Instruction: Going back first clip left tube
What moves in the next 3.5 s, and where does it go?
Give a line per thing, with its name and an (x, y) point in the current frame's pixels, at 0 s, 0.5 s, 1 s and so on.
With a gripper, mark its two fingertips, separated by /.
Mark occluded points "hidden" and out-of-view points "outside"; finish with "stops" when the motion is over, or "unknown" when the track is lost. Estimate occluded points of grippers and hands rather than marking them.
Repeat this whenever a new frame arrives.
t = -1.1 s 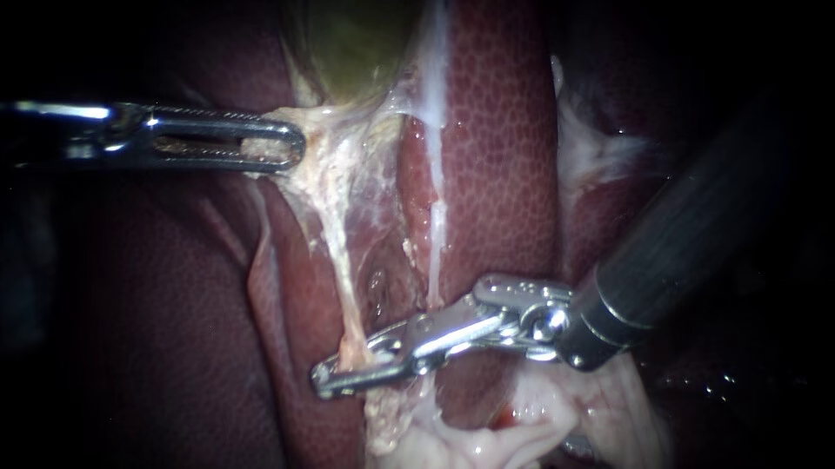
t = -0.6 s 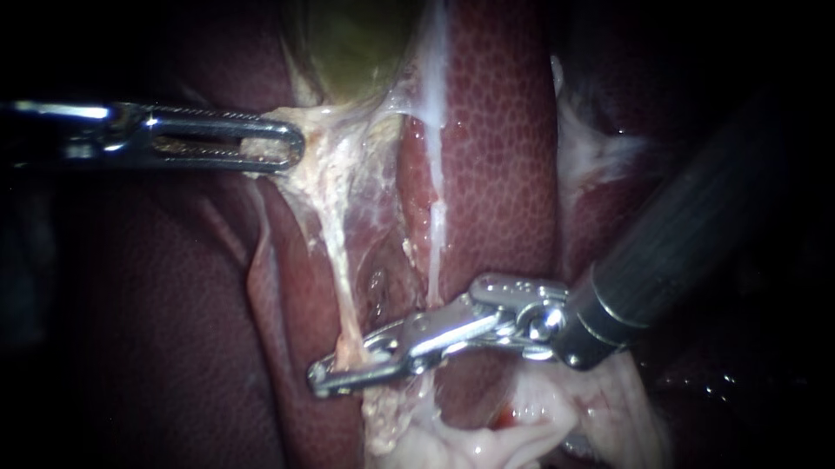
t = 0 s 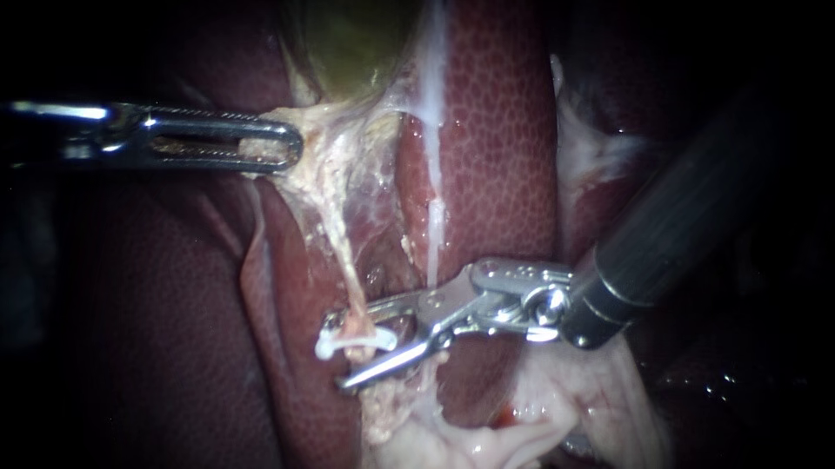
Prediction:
white surgical clip: (356, 341) (347, 348) (347, 349) (354, 350) (365, 352) (376, 354) (380, 353) (384, 352)
cream-colored tissue tube: (348, 270) (337, 270) (337, 271) (346, 272) (359, 274) (372, 276) (378, 281) (384, 286)
left gripper: (301, 142)/(299, 154) (299, 142)/(297, 154) (300, 142)/(297, 154) (310, 147)/(307, 159) (326, 156)/(322, 167) (342, 164)/(338, 176) (362, 175)/(359, 186) (382, 185)/(379, 196)
right gripper: (326, 319)/(341, 387) (383, 280)/(391, 349) (446, 258)/(461, 336) (483, 246)/(498, 331) (493, 234)/(507, 321) (504, 223)/(517, 311) stops

